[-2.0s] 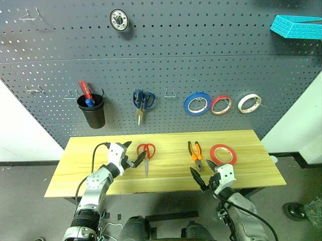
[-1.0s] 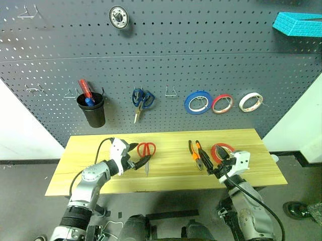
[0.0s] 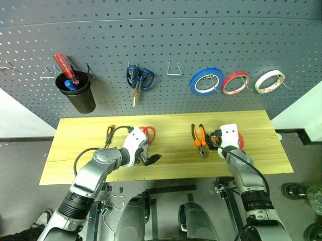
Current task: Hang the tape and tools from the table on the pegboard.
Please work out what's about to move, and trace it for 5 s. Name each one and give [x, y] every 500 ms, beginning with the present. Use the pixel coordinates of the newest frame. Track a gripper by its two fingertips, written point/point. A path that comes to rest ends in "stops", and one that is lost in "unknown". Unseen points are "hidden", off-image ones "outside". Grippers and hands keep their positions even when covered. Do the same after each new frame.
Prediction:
large red tape roll: [230, 142] [231, 139] [231, 137] [231, 137] [232, 137] [237, 134] [258, 114] [277, 91] [266, 84] [255, 83] [248, 83]
left gripper: [146, 140]/[162, 155] [145, 145]/[162, 160] [143, 146]/[160, 162] [142, 147]/[158, 163] [141, 145]/[157, 161] [144, 139]/[159, 155] [147, 120]/[163, 136] [150, 100]/[167, 117] [152, 104]/[168, 121] [154, 109]/[170, 125] [155, 109]/[171, 126]
right gripper: [205, 134]/[224, 132] [209, 133]/[228, 132] [215, 135]/[233, 133] [211, 140]/[229, 135] [217, 138]/[228, 135] [223, 135]/[230, 133] [239, 114]/[248, 113] [253, 91]/[265, 90] [243, 85]/[255, 84] [235, 84]/[245, 84] [228, 86]/[240, 84]

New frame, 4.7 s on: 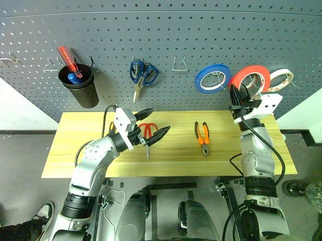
large red tape roll: [251, 82] [246, 83] [243, 84] [243, 83] [244, 82] [245, 81] [246, 79] [248, 78] stops
orange and black pliers: [203, 139] [203, 139] [203, 139] [202, 138] [201, 137] [201, 136] [201, 134] stops
left gripper: [155, 109]/[171, 126] [155, 108]/[171, 126] [153, 117]/[168, 134] [151, 127]/[165, 144] [149, 134]/[164, 150] [148, 139]/[163, 154] stops
right gripper: [231, 84]/[242, 83] [225, 87]/[239, 85] [221, 107]/[241, 106] [194, 125]/[215, 122] [178, 123]/[199, 121] [185, 120]/[206, 120] [190, 126]/[212, 125] [188, 128]/[210, 127] [189, 128]/[209, 127] [190, 129]/[209, 127] [190, 130]/[206, 129]

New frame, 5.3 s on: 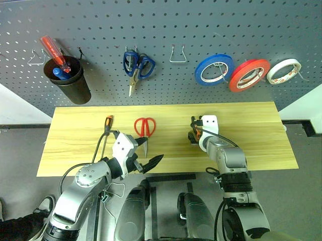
orange and black pliers: [199, 132] [196, 132] [197, 124] [196, 58] [175, 37] [181, 30] [187, 21] [183, 28] [180, 39] [182, 45] [182, 47]
left gripper: [148, 138]/[164, 154] [148, 137]/[164, 154] [147, 130]/[164, 146] [143, 105]/[162, 119] [143, 103]/[163, 116] [143, 104]/[163, 117] [143, 104]/[163, 117] [141, 104]/[162, 117] [141, 103]/[162, 116] [142, 108]/[163, 122] [143, 117]/[162, 132]
right gripper: [190, 133]/[204, 131] [191, 133]/[200, 132] [191, 130]/[205, 126] [184, 73]/[207, 67] [163, 47]/[184, 43] [168, 36]/[189, 35] [172, 25]/[194, 25] [169, 33]/[190, 33] [162, 40]/[192, 39] [165, 49]/[194, 46] [170, 63]/[195, 56]

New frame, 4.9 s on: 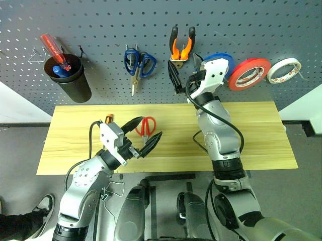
large red tape roll: [250, 74] [250, 75] [248, 75] [250, 75] [250, 76] [250, 76] [249, 76] [248, 76] [245, 75] stops
left gripper: [143, 116]/[163, 132] [142, 119]/[162, 136] [132, 120]/[152, 126] [128, 137]/[150, 137] [131, 141]/[151, 141] [133, 139]/[154, 139] [136, 137]/[157, 136] [137, 137]/[155, 136] [140, 138]/[153, 138] [142, 139]/[150, 139] [145, 138]/[151, 139]
right gripper: [169, 60]/[194, 53] [177, 78]/[201, 68] [168, 112]/[185, 96] [163, 117]/[179, 101] [163, 118]/[181, 103] [164, 118]/[182, 104] [165, 119]/[184, 104] [166, 119]/[185, 104] [166, 118]/[186, 104] [167, 118]/[187, 104] [170, 119]/[189, 105]

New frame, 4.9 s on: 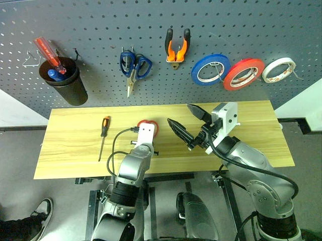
red-handled scissors: [147, 136] [153, 120] [168, 101] [145, 71] [136, 75] [126, 76] [127, 74] [132, 75] [139, 79] [139, 78] [137, 75]
left gripper: [144, 141]/[150, 142] [149, 126]/[155, 128] [159, 104]/[167, 108] [134, 83]/[148, 85] [125, 87]/[139, 88] [116, 86]/[128, 87] [117, 85]/[130, 86] [121, 86]/[135, 87] [129, 87]/[140, 90] [132, 85]/[142, 88] [120, 95]/[136, 97]
right gripper: [167, 118]/[187, 104] [181, 126]/[198, 109] [185, 128]/[202, 110] [206, 120]/[220, 99] [206, 120]/[222, 97] [205, 121]/[220, 98] [203, 124]/[219, 101] [201, 126]/[217, 104] [200, 126]/[217, 104] [199, 126]/[216, 105] [198, 128]/[214, 107]

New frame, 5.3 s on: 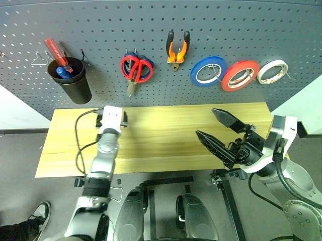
large red tape roll: [241, 76] [242, 77] [242, 74] [243, 72] [242, 70] [243, 71] [243, 76] [239, 87] [239, 90] [239, 89] [242, 87]
orange and black pliers: [177, 51] [180, 51] [178, 49] [176, 46] [175, 44] [176, 45] [178, 50] [180, 64] [182, 67] [182, 66] [183, 62]
red-handled scissors: [135, 74] [134, 73] [134, 73] [132, 71] [132, 70] [132, 71] [134, 75] [143, 85] [145, 87] [143, 86] [142, 82]
black and orange screwdriver: hidden [107, 136] hidden hidden hidden hidden [146, 117] [152, 84] [122, 22] [98, 22] [86, 24]
left gripper: [101, 113]/[125, 112] [91, 127]/[115, 126] [96, 127]/[120, 126] [97, 128]/[120, 127] [99, 130]/[119, 129] [121, 122]/[134, 123] [142, 111]/[150, 115] [150, 78]/[159, 83] [116, 17]/[131, 20] [92, 15]/[108, 17] [78, 17]/[94, 19]
right gripper: [196, 131]/[211, 109] [194, 133]/[208, 111] [198, 137]/[211, 115] [202, 141]/[215, 119] [205, 142]/[218, 120] [203, 133]/[216, 112] [201, 124]/[216, 104] [202, 117]/[218, 96] [200, 116]/[215, 94] [202, 114]/[216, 90] [212, 104]/[224, 76]

